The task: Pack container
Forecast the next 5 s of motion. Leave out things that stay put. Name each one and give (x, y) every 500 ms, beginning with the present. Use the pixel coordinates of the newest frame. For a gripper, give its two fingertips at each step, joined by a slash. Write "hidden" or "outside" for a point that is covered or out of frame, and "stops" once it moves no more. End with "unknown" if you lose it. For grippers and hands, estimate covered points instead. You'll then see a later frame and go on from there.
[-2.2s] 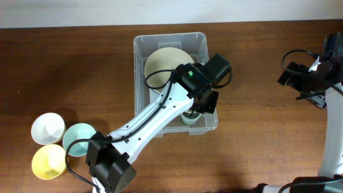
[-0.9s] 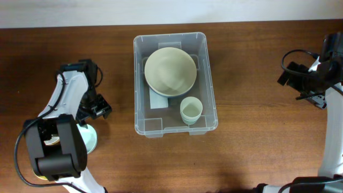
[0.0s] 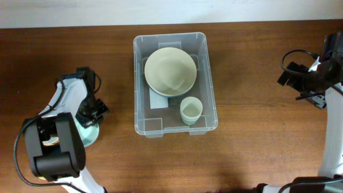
small teal bowl: (83, 132) (120, 99) (161, 107) (163, 113) (161, 112) stops
small white bowl: (48, 128) (48, 128) (48, 128) (48, 128) (48, 128) (48, 128) (48, 128) (50, 126) (72, 100) (109, 84) (156, 99)
robot's left gripper: (98, 127)/(98, 127) (147, 88)/(147, 88) (175, 105)/(175, 105) (164, 112)/(169, 111) (56, 106)/(78, 87) (48, 125)/(66, 109) (56, 123)/(66, 114) (62, 120)/(64, 118) (67, 111)/(67, 111) (128, 73)/(128, 73) (174, 99)/(174, 99)

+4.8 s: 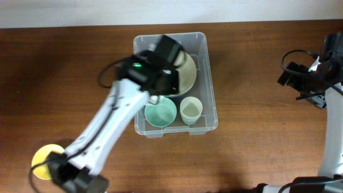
small white bowl: (151, 89) (161, 112) (161, 112) (161, 112) (161, 112) (161, 112) (161, 112) (161, 112) hidden hidden hidden
small yellow bowl: (50, 161) (50, 161) (50, 161) (50, 161) (50, 161) (57, 157) (102, 116) (144, 102) (160, 109) stops
robot's left gripper: (168, 87)/(168, 87) (166, 102)/(178, 103) (94, 90)/(109, 83) (43, 148)/(55, 129) (59, 157)/(64, 148) (64, 148)/(64, 148) (109, 88)/(109, 88) (169, 99)/(169, 99) (161, 106)/(177, 107) (73, 96)/(97, 82) (55, 107)/(78, 86)
robot's right gripper: (282, 80)/(309, 97) (282, 80)/(309, 97) (282, 80)/(309, 97) (282, 80)/(309, 97) (282, 80)/(309, 97) (282, 80)/(309, 97) (282, 80)/(309, 97) (282, 80)/(309, 97) (282, 80)/(309, 97) (277, 76)/(284, 79) (220, 71)/(220, 71)

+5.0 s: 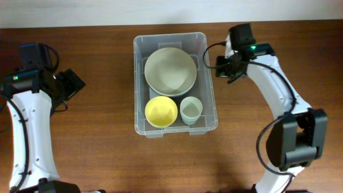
robot's left gripper: (55, 107)/(78, 86) (56, 108)/(80, 87) (57, 81)/(84, 67) (72, 69)/(101, 67) (73, 79)/(103, 79) (69, 125)/(101, 118) (69, 127)/(101, 120) stops
robot's right gripper: (220, 71)/(220, 71) (208, 71)/(208, 71) (227, 59)/(251, 61) (247, 65)/(272, 70) (257, 64)/(286, 71) (256, 118)/(284, 125) (256, 118)/(284, 125) (247, 124)/(276, 128) (240, 120)/(270, 117) (237, 119)/(266, 115) (237, 119)/(266, 115)

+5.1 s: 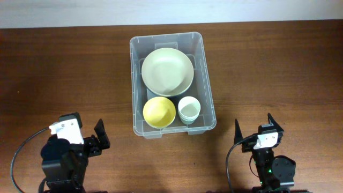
robot's left gripper: (69, 128)/(101, 121) (69, 128)/(101, 121) (75, 133)/(105, 127) (79, 119)/(111, 118) (87, 121)/(117, 123) stops

